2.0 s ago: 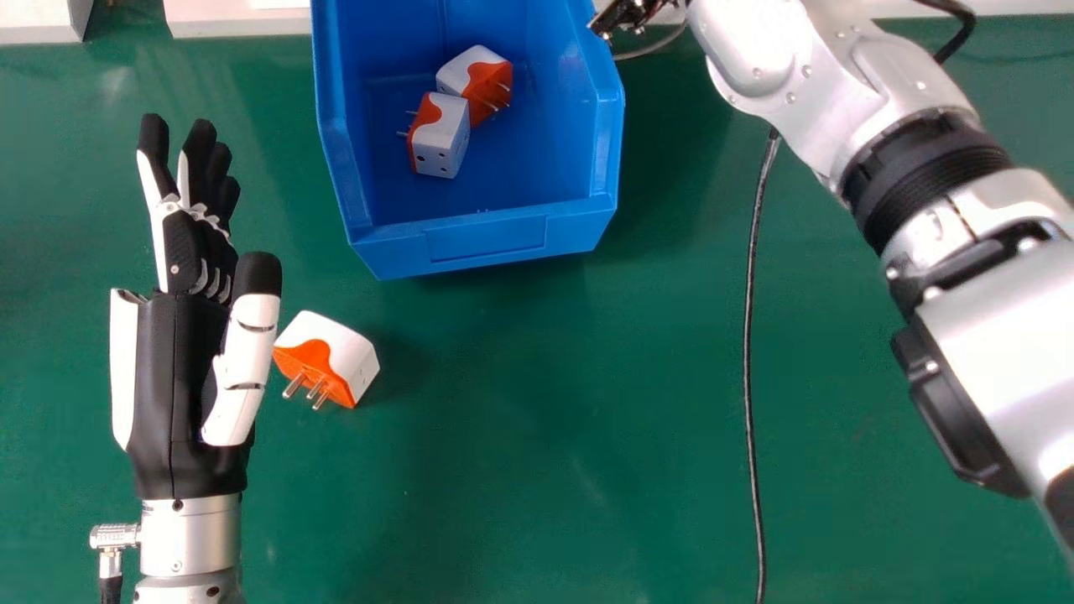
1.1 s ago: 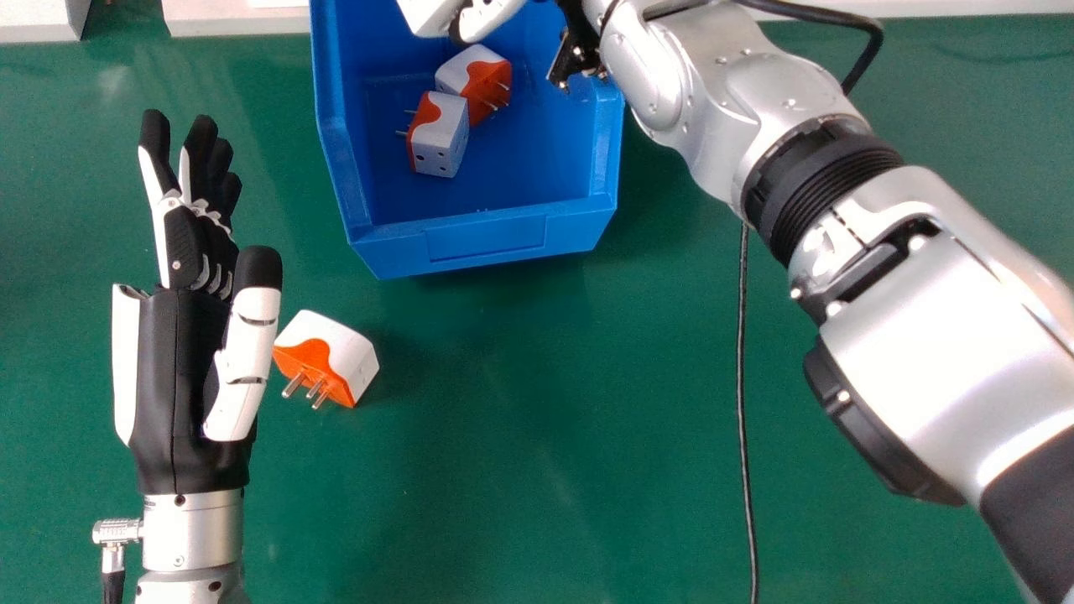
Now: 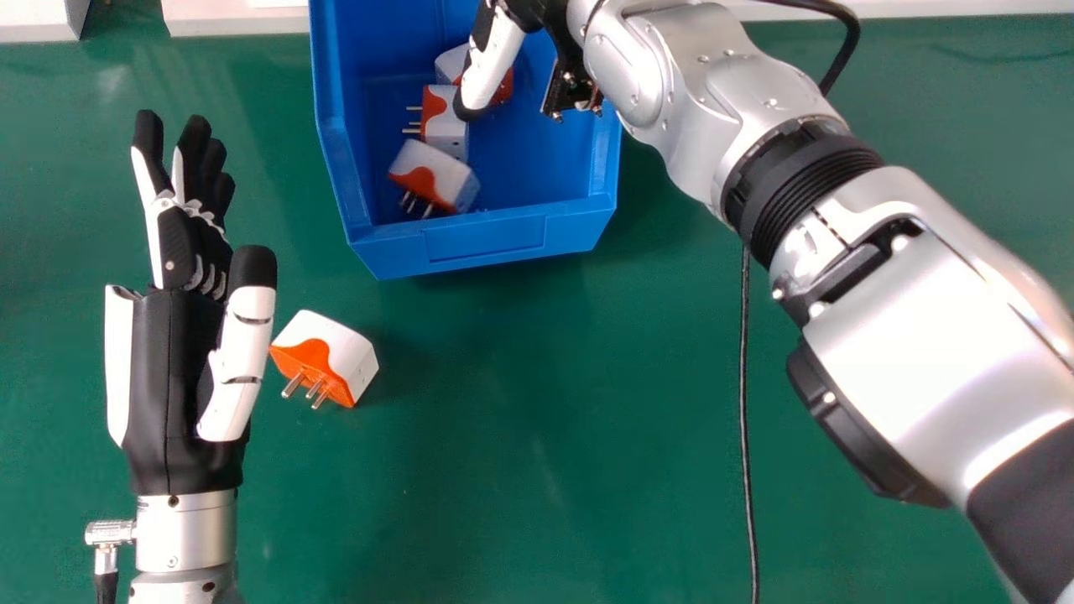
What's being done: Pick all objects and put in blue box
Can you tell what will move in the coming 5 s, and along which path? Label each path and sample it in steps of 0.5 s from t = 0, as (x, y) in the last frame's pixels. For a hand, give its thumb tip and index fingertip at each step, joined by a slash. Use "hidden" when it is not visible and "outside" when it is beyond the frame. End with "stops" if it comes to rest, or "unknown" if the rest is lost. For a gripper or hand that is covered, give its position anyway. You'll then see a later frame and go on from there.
left robot hand: (253, 252)/(148, 114) (162, 262)/(42, 119) (123, 271)/(0, 123) (126, 277)/(0, 126) (126, 278)/(0, 128) (124, 270)/(0, 122) (133, 270)/(0, 124) (126, 267)/(0, 124) (119, 263)/(0, 125) (112, 259)/(0, 126) (108, 254)/(0, 123)
right robot hand: (463, 111)/(369, 0) (443, 142)/(378, 0) (407, 285)/(298, 97) (373, 388)/(192, 217) (369, 406)/(164, 270) (403, 408)/(203, 295) (401, 423)/(196, 319) (423, 408)/(218, 300) (428, 415)/(225, 306) (434, 423)/(232, 311) (427, 430)/(229, 319)

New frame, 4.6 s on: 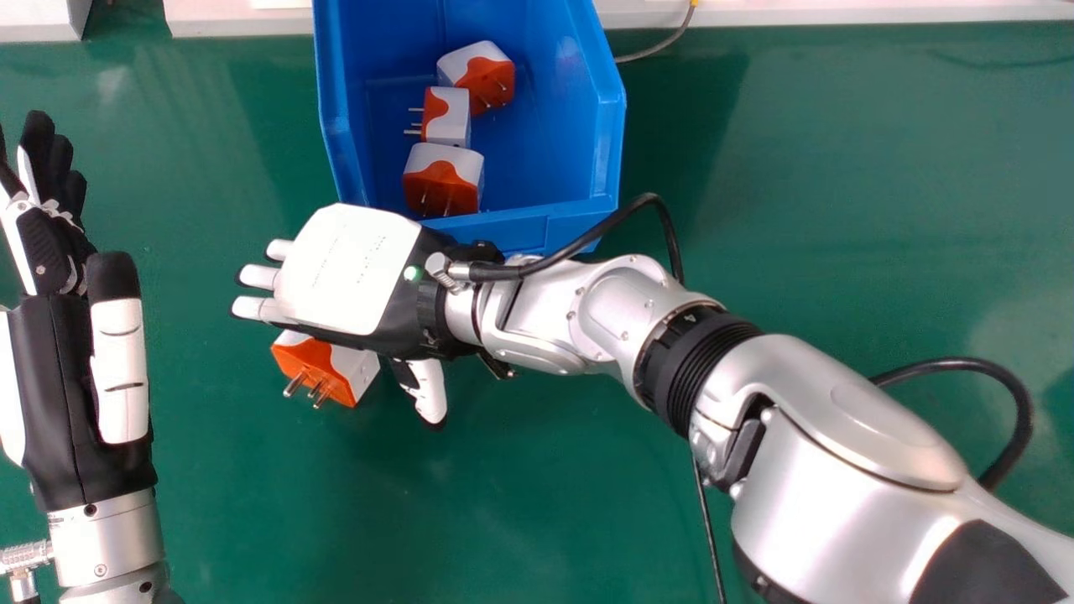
white and orange plug adapter: (326, 359) (326, 359) (326, 359) (327, 360) (329, 360) (337, 361) (354, 362) (372, 367) (391, 376) (355, 382) (347, 350)
left robot hand: (111, 258)/(0, 126) (107, 253)/(0, 122) (114, 252)/(0, 114) (120, 249)/(0, 110) (126, 247)/(0, 106) (133, 246)/(0, 104) (141, 248)/(0, 104) (140, 248)/(0, 108) (133, 248)/(0, 114) (129, 249)/(0, 117) (123, 259)/(0, 120)
right robot hand: (435, 424)/(233, 312) (425, 431)/(228, 320) (426, 418)/(210, 309) (433, 418)/(232, 320) (440, 419)/(255, 331) (448, 421)/(274, 343) (456, 425)/(288, 358) (456, 427)/(307, 372) (450, 430)/(329, 384) (408, 442)/(300, 388) (393, 417)/(292, 350)

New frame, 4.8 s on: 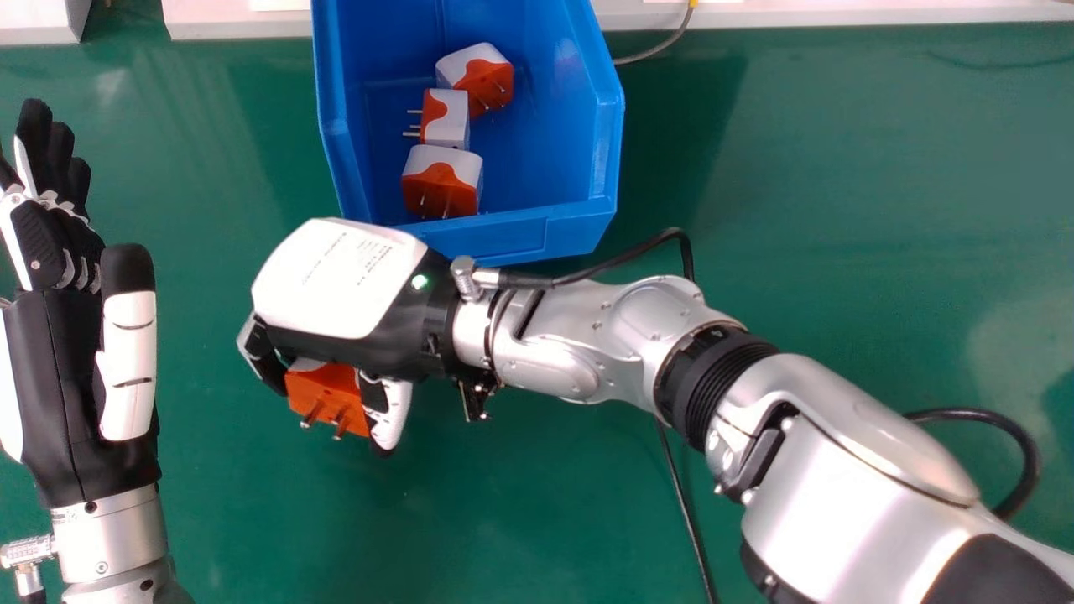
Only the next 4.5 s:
white and orange plug adapter: (334, 386) (366, 297) (407, 199) (449, 101) (490, 3) (480, 62) (471, 120) (461, 178) (458, 184) (455, 190)
white and orange plug adapter: (443, 180) hidden hidden hidden (443, 180) (442, 175) (441, 171) (440, 166) (444, 159) (449, 152)
left robot hand: (127, 250)/(0, 119) (116, 273)/(0, 122) (117, 279)/(0, 120) (118, 284)/(0, 118) (119, 289)/(0, 116) (122, 285)/(0, 110) (125, 281)/(0, 103) (127, 277)/(0, 97) (137, 281)/(2, 106) (146, 284)/(5, 114)
right robot hand: (383, 450)/(282, 391) (408, 369)/(307, 289) (432, 267)/(351, 192) (457, 164)/(395, 96) (482, 62)/(440, 0) (469, 104)/(408, 0) (457, 146)/(376, 0) (445, 188)/(344, 0) (533, 223)/(497, 0) (622, 258)/(649, 0)

